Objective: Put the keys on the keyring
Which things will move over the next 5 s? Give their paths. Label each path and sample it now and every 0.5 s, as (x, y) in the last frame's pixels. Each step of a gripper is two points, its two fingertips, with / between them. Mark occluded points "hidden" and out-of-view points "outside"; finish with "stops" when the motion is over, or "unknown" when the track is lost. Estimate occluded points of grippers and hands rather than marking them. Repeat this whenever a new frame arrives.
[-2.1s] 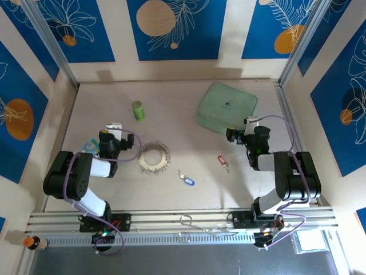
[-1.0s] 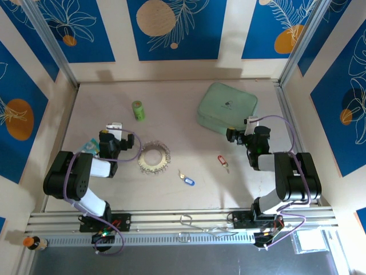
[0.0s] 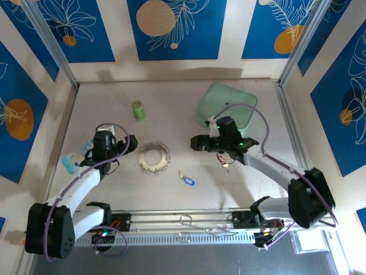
metal keyring disc with small rings: (154, 158) (154, 158) (154, 158) (154, 158) (154, 158) (154, 158) (154, 157) (160, 158) (176, 164) (169, 166) (164, 166)
robot's left gripper: (118, 145)/(133, 139) (125, 166)/(141, 158) (117, 166)/(133, 157) (116, 167)/(132, 158) (116, 167)/(132, 158) (116, 167)/(132, 158) (116, 166)/(132, 157) (120, 140)/(136, 140) (148, 133)/(153, 141) (161, 151)/(161, 157) (164, 159)/(164, 160)
robot's right gripper: (192, 142)/(204, 142) (167, 170)/(175, 163) (165, 171)/(169, 165) (163, 166)/(167, 159) (163, 166)/(166, 162) (164, 166)/(166, 163) (166, 163)/(166, 162) (165, 153)/(165, 153) (170, 149)/(170, 149) (166, 152)/(166, 152) (163, 157)/(163, 157)

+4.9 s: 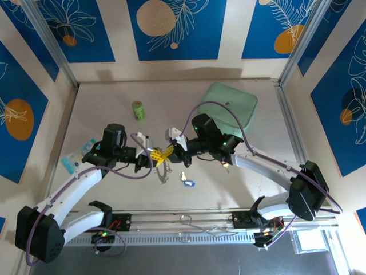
metal keyring disc with small rings: (164, 166) (164, 166) (157, 149) (150, 161) (150, 164) (150, 165) (162, 161) (166, 164) (169, 168) (166, 169) (167, 169)
robot's left gripper: (164, 158)/(164, 160) (163, 154)/(163, 154) (153, 144)/(153, 144) (149, 156)/(149, 155) (150, 158)/(150, 158) (149, 159)/(151, 156) (136, 133)/(145, 128) (148, 138)/(155, 152) (157, 147)/(161, 160) (162, 154)/(163, 163) (162, 158)/(163, 164)
robot's right gripper: (163, 157)/(164, 156) (166, 153)/(168, 143) (155, 174)/(155, 168) (156, 162)/(157, 157) (152, 161)/(154, 155) (150, 157)/(150, 157) (159, 153)/(159, 152) (170, 155)/(170, 154) (172, 159)/(172, 159) (167, 162)/(167, 161) (164, 161)/(164, 160)

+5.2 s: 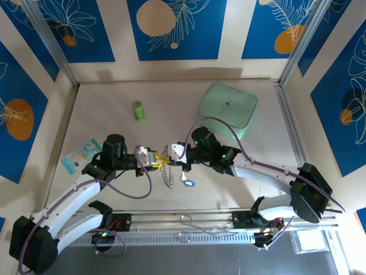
metal keyring disc with small rings: (167, 169) (165, 166) (165, 167) (166, 167) (166, 168) (166, 169) (167, 170) (167, 171) (167, 170) (167, 165) (163, 157)
robot's left gripper: (162, 158)/(163, 163) (162, 160)/(162, 161) (163, 161)/(164, 161) (164, 161)/(164, 161) (164, 160)/(164, 163) (164, 162)/(164, 162) (165, 164)/(165, 164) (165, 164)/(166, 165) (165, 165)/(165, 165) (164, 158)/(164, 158) (162, 149)/(162, 150)
robot's right gripper: (165, 160)/(165, 159) (164, 160)/(164, 159) (168, 160)/(168, 155) (167, 161)/(167, 160) (166, 162)/(166, 162) (167, 162)/(167, 160) (168, 165)/(167, 160) (168, 164)/(168, 163) (167, 164)/(167, 164) (185, 159)/(187, 156) (196, 170)/(200, 169)

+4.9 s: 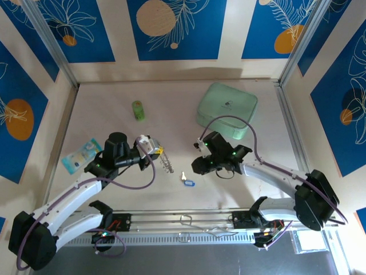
key with blue tag: (187, 180) (187, 180) (187, 180) (187, 181) (188, 181) (188, 181) (189, 181) (190, 180) (191, 178) (191, 176) (191, 166)
robot's right gripper: (194, 167)/(198, 166) (187, 178)/(193, 177) (183, 182)/(187, 181) (187, 180)/(187, 180) (187, 181)/(193, 179) (190, 180)/(190, 180) (193, 176)/(198, 175) (187, 177)/(192, 176) (188, 177)/(189, 177) (189, 176)/(190, 176) (196, 160)/(196, 160)

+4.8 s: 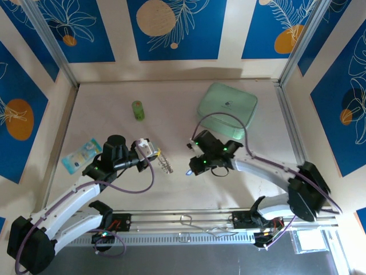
metal keyring disc with small rings: (162, 158) (164, 160) (169, 165) (169, 168) (168, 169) (169, 169) (169, 168) (169, 168) (167, 170) (154, 172) (152, 173)
key with blue tag: (190, 170) (193, 160) (179, 163) (174, 165) (171, 165) (171, 165) (170, 164) (172, 168) (180, 167) stops
robot's left gripper: (159, 151)/(159, 151) (162, 153)/(162, 153) (167, 157)/(167, 158) (166, 162)/(166, 162) (167, 162)/(167, 162) (167, 162)/(167, 162) (167, 162)/(167, 162) (167, 162)/(167, 162) (167, 163)/(167, 163) (152, 163)/(152, 163) (150, 165)/(150, 165)
robot's right gripper: (193, 167)/(194, 167) (193, 156)/(193, 156) (180, 157)/(180, 157) (174, 159)/(174, 159) (172, 162)/(172, 162) (171, 160)/(171, 160) (171, 159)/(171, 159) (173, 156)/(173, 156) (182, 156)/(183, 156) (184, 166)/(192, 163) (182, 163)/(189, 161)

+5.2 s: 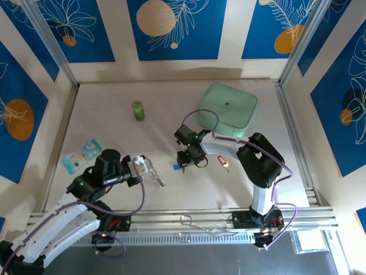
key with blue tag: (180, 167) (179, 168) (180, 168) (183, 168) (182, 169) (182, 170) (182, 170) (182, 170) (182, 170) (183, 164) (184, 159)
robot's right gripper: (183, 164)/(189, 163) (184, 162)/(184, 162) (184, 163)/(184, 163) (190, 163)/(190, 163) (187, 164)/(189, 164) (185, 165)/(191, 162) (183, 165)/(187, 163) (186, 165)/(188, 164) (186, 165)/(188, 164) (187, 164)/(187, 164) (186, 154)/(186, 154)

